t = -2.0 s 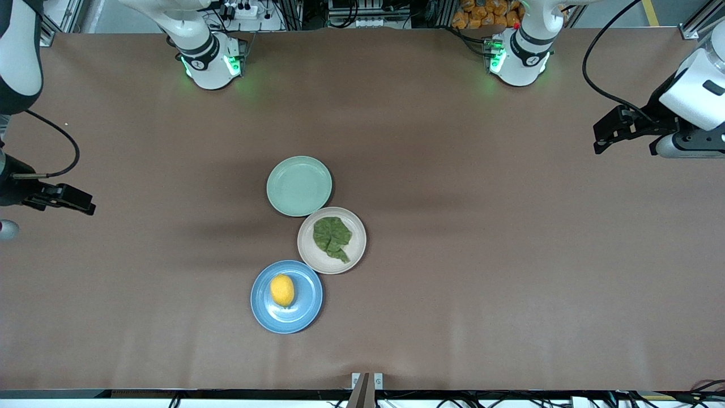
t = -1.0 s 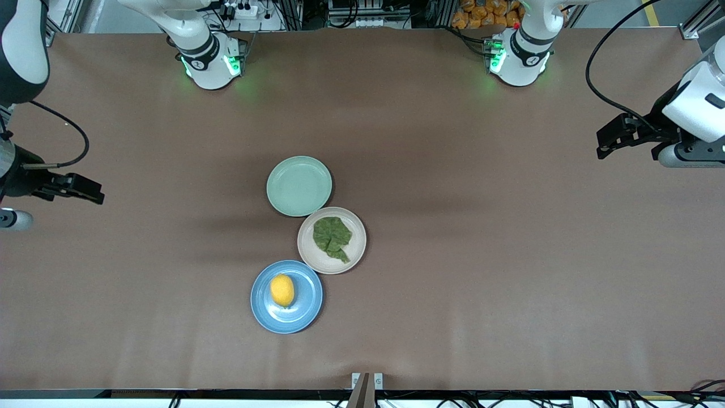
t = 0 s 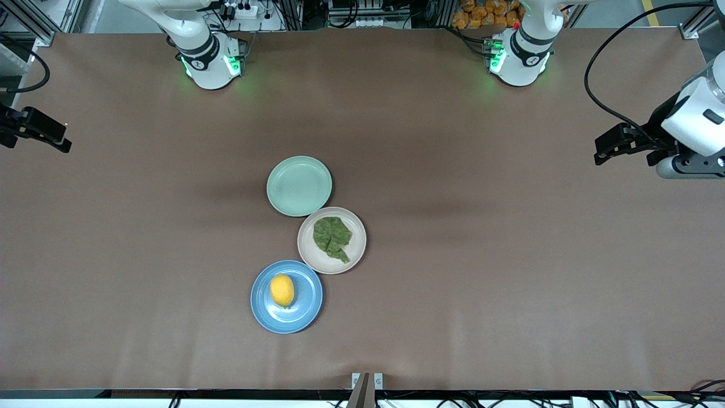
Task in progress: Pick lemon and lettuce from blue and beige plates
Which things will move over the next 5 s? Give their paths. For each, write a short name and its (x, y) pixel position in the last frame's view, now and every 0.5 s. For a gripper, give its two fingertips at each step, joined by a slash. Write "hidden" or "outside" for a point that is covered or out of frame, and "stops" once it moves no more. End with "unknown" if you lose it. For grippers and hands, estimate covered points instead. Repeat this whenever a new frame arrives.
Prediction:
robot's left gripper: (598, 161)/(647, 161) (592, 167)/(640, 168) (594, 177)/(642, 176) (587, 178)/(634, 177) (574, 180)/(620, 180) (562, 183)/(607, 184) (550, 186)/(594, 187) (526, 195)/(567, 194) (455, 212)/(493, 206) (395, 230)/(429, 223) (362, 242)/(393, 234)
robot's right gripper: (17, 144)/(67, 148) (22, 147)/(69, 151) (19, 148)/(67, 152) (13, 149)/(62, 154) (12, 149)/(61, 154) (14, 150)/(63, 154) (28, 156)/(75, 160) (44, 162)/(90, 165) (84, 180)/(129, 179) (157, 207)/(197, 209) (234, 233)/(269, 237)

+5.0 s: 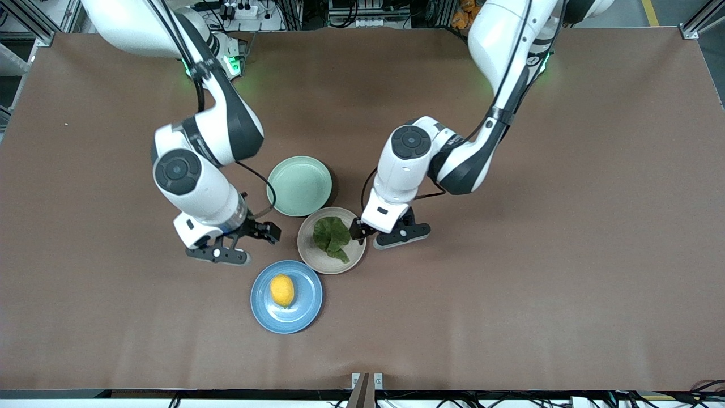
yellow lemon: (282, 290) (282, 290) (282, 292) (282, 294) (282, 295) (280, 295) (242, 290) (204, 282) (168, 254) (156, 231) (162, 226)
robot's left gripper: (360, 242)/(391, 234) (340, 245)/(370, 239) (328, 241)/(357, 236) (327, 239)/(356, 235) (324, 240)/(353, 236) (324, 242)/(352, 239) (321, 239)/(349, 237) (321, 240)/(345, 238) (331, 241)/(334, 240) (330, 242)/(331, 242) (339, 248)/(340, 248)
robot's right gripper: (237, 235)/(272, 240) (260, 263)/(292, 267) (263, 280)/(293, 284) (266, 289)/(296, 294) (268, 291)/(297, 295) (274, 294)/(295, 297) (256, 289)/(278, 292) (192, 281)/(216, 280) (159, 253)/(183, 249) (146, 229)/(169, 224) (155, 228)/(177, 223)

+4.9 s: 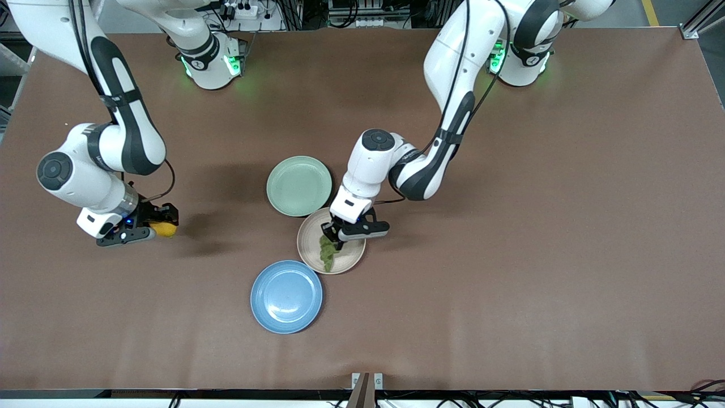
green lettuce leaf: (328, 249) (372, 254) (423, 256) (480, 252) (517, 246) (532, 243) stops
robot's left gripper: (336, 248)/(337, 248) (374, 257)/(375, 257) (431, 266)/(432, 266) (487, 266)/(488, 266) (535, 261)/(540, 260) (534, 256)/(562, 245) (543, 233)/(574, 221) (553, 211)/(588, 202) (579, 177)/(624, 173) (591, 146)/(641, 146) (589, 140)/(639, 141)
robot's right gripper: (154, 227)/(176, 222) (161, 234)/(182, 230) (155, 240)/(176, 236) (139, 249)/(170, 243) (118, 235)/(152, 228) (90, 188)/(125, 181) (47, 150)/(88, 147) (12, 132)/(61, 129) (7, 132)/(57, 129) (11, 135)/(61, 132) (10, 137)/(60, 137)

